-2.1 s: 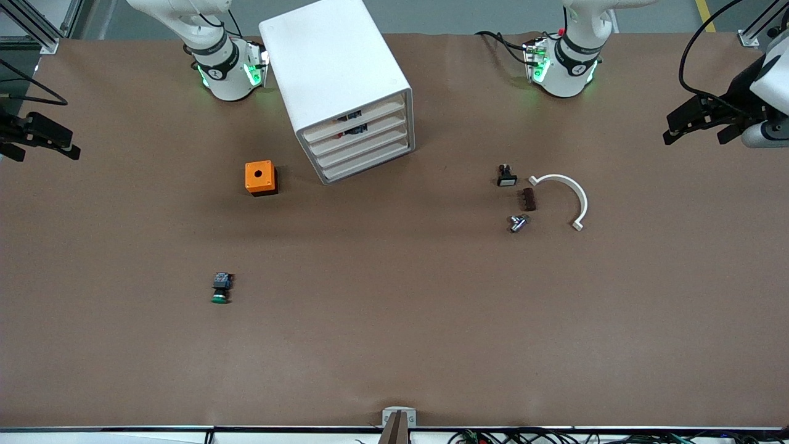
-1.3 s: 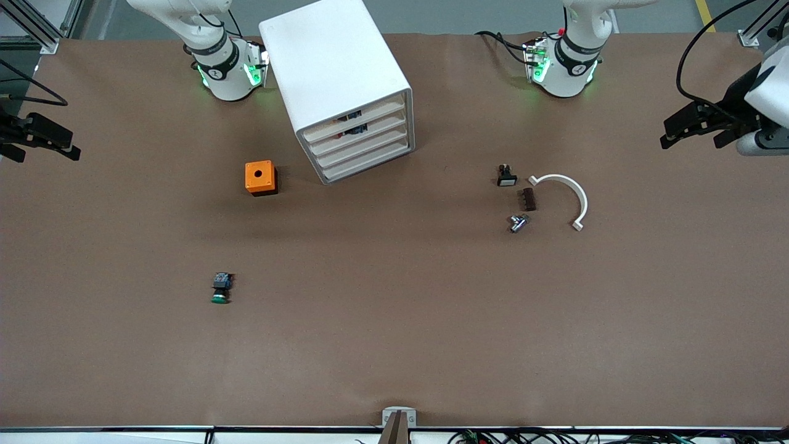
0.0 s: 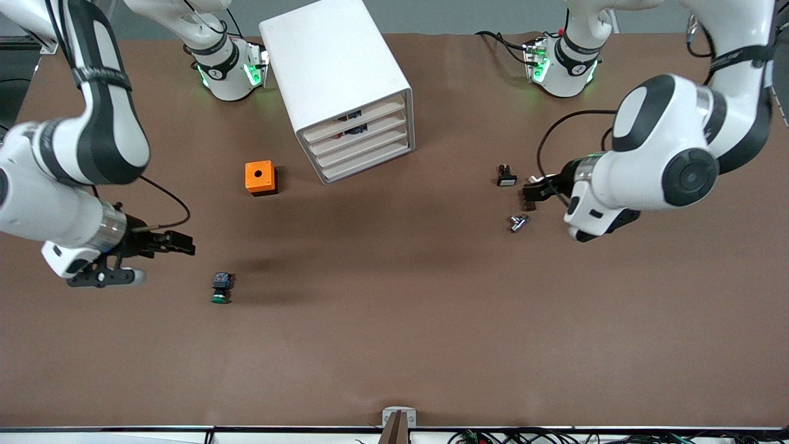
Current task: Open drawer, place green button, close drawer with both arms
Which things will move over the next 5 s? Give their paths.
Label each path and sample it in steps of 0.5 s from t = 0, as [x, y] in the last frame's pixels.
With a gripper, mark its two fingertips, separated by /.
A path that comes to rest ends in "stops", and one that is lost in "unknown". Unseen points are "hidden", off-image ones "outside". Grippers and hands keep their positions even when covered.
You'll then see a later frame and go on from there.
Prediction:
green push button: [222, 287] [222, 287] [222, 287] [222, 287] [222, 287] [223, 285] [231, 278] [232, 266] [242, 245] [251, 224] [295, 206]
white drawer: [348, 117] [348, 117] [348, 117] [348, 117] [348, 117] [348, 117] [348, 117] [348, 119] [352, 128] [356, 138] [362, 153]
robot's left gripper: [526, 189]/[563, 173] [456, 200]/[480, 170] [423, 191]/[435, 161] [404, 175]/[409, 151] [389, 157]/[391, 141] [387, 152]/[387, 138] [381, 134]/[380, 125] [382, 131]/[381, 129] [384, 138]/[384, 136] [392, 157]/[391, 155] [399, 178]/[399, 174]
robot's right gripper: [154, 254]/[192, 251] [186, 271]/[219, 272] [196, 277]/[227, 280] [203, 275]/[233, 278] [210, 274]/[233, 276] [219, 272]/[231, 273] [228, 261]/[240, 264] [226, 250]/[238, 254] [228, 231]/[240, 237] [251, 204]/[264, 214] [298, 180]/[310, 192]

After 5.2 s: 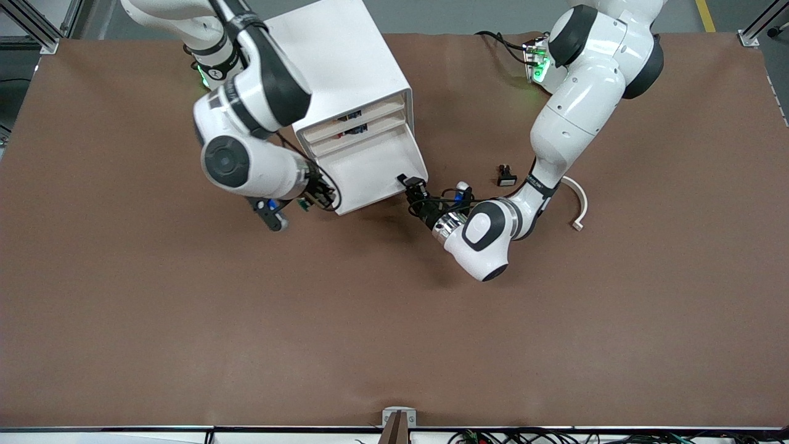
green push button: [314, 199] [336, 194] [357, 190] [371, 188] [372, 188] [372, 189] [372, 189] [372, 189] [372, 189] [371, 188] [368, 180]
robot's left gripper: [399, 180]/[399, 176] [401, 195]/[402, 174] [406, 216]/[414, 188] [409, 224]/[424, 194] [413, 233]/[437, 207] [418, 250]/[447, 231] [409, 251]/[440, 234] [393, 242]/[425, 230] [385, 224]/[416, 214] [377, 209]/[407, 198] [370, 199]/[400, 187]
robot's right gripper: [322, 177]/[332, 189] [368, 166]/[376, 178] [375, 172]/[382, 184] [380, 174]/[387, 188] [367, 161]/[382, 190] [311, 172]/[335, 199] [226, 190]/[257, 209] [142, 187]/[181, 198] [62, 175]/[106, 177] [33, 140]/[82, 142] [28, 141]/[79, 141]

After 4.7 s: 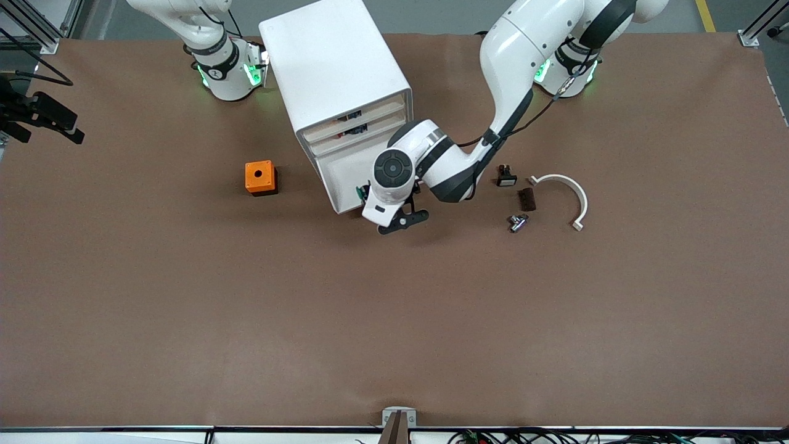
green push button: [371, 187] [366, 176] [359, 158] [357, 154] [355, 150] stops
white drawer: [364, 158] [359, 145] [353, 128] [351, 124] [349, 120] stops
robot's left gripper: [375, 206]/[405, 195] [366, 191]/[395, 180] [354, 176]/[383, 163] [349, 166]/[376, 152] [348, 165]/[375, 150] [356, 189]/[384, 173] [415, 225]/[448, 207] [540, 215]/[580, 202] [612, 193]/[656, 190] [652, 175]/[696, 175] [664, 169]/[712, 169]
robot's right gripper: [31, 138]/[81, 140] [26, 142]/[77, 143] [27, 146]/[78, 147] [18, 146]/[71, 148] [12, 145]/[66, 147] [13, 147]/[67, 148] [13, 149]/[67, 149] [12, 151]/[68, 148] [3, 150]/[58, 149] outside/[49, 149] outside/[42, 149]

